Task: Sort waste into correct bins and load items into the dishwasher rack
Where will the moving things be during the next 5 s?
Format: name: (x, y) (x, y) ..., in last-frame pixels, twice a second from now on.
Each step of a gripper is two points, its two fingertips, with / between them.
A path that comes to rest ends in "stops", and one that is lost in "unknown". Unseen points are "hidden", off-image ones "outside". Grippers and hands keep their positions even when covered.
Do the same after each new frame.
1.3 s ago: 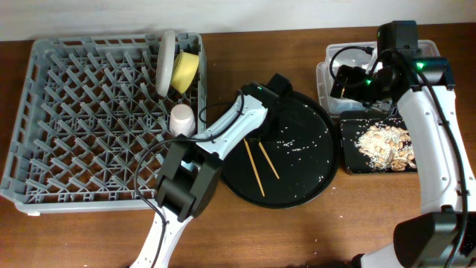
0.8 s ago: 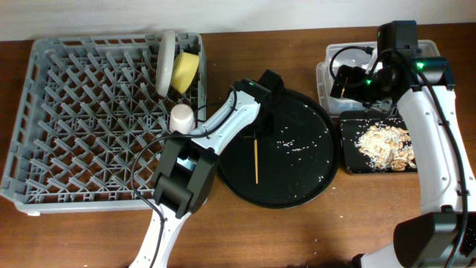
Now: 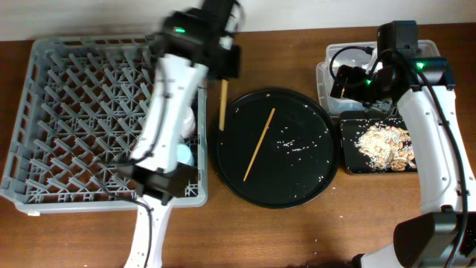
wooden chopstick: (224, 94) (161, 117) (150, 138) stops
wooden chopstick: (259, 144) (259, 144) (259, 144) (259, 144) (259, 144) (258, 141) (232, 111) (168, 121) (152, 135) stops
robot's left gripper: (225, 69)/(225, 69) (155, 94)/(155, 94) (145, 103)/(173, 104) (234, 110)/(260, 120) (253, 128)/(268, 135) (260, 137)/(261, 138) (248, 100)/(248, 100) (161, 101)/(161, 101) (142, 119)/(160, 119) (151, 84)/(188, 79) (152, 84)/(188, 79)

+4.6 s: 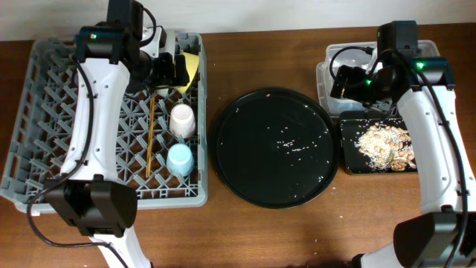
robot's left gripper: (152, 84)/(188, 79) (152, 84)/(189, 79) (153, 84)/(189, 79) (153, 84)/(189, 79) (153, 84)/(189, 79) (125, 62)/(168, 67) (113, 159)/(154, 158) (116, 171)/(157, 171) stops
robot's right gripper: (334, 89)/(370, 102) (341, 68)/(381, 77) (339, 144)/(379, 143) (333, 162)/(370, 160) stops

